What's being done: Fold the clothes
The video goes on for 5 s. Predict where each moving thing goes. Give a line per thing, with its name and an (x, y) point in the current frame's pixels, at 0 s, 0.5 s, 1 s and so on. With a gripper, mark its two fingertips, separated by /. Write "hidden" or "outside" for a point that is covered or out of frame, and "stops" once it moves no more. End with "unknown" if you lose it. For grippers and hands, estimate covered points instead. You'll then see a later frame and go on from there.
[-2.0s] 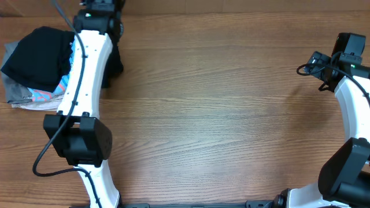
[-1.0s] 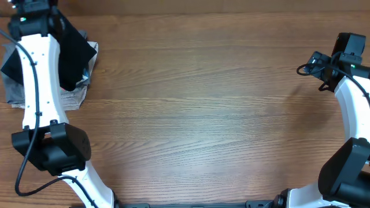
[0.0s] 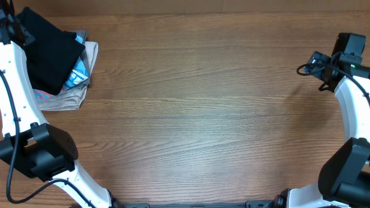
folded black garment: (46, 52) (45, 58) stops
robot's left gripper: (6, 45)/(8, 44) outside/(5, 44) (31, 37)/(31, 37) (45, 45)/(47, 44) (62, 56)/(63, 55) (34, 23)/(37, 20) (68, 35)/(94, 17) stops

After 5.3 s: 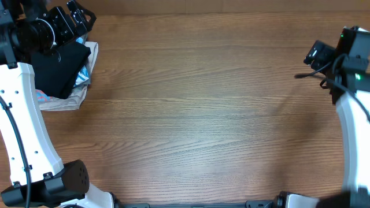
robot's right gripper: (314, 52)/(345, 65) (308, 48)/(350, 56) (357, 100)/outside (350, 151)/outside (329, 156)/outside (303, 128)/(335, 131) (283, 112)/(310, 112) (274, 112)/(299, 110) (266, 115)/(292, 116) (262, 118)/(290, 117) (267, 118)/(299, 117)

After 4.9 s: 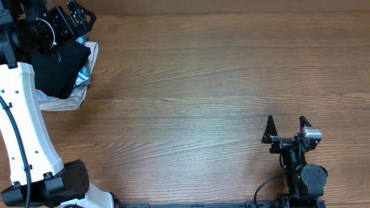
robot's left gripper: (68, 35)/(94, 17) (68, 35)/(94, 17) (68, 35)/(94, 17) (68, 35)/(94, 17) (65, 34)/(91, 17) (30, 71)/(76, 64) (72, 157)/(113, 154) (98, 152)/(127, 144) (111, 125)/(130, 118) (99, 131)/(117, 118) (97, 133)/(118, 121)

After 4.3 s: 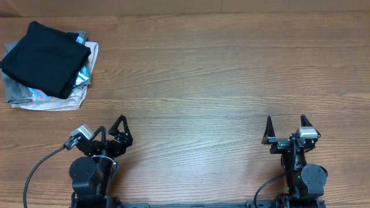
robot's left gripper: (103, 127)/(122, 116) (98, 134)/(117, 121) (95, 128)/(123, 123) (95, 124)/(127, 124) stops

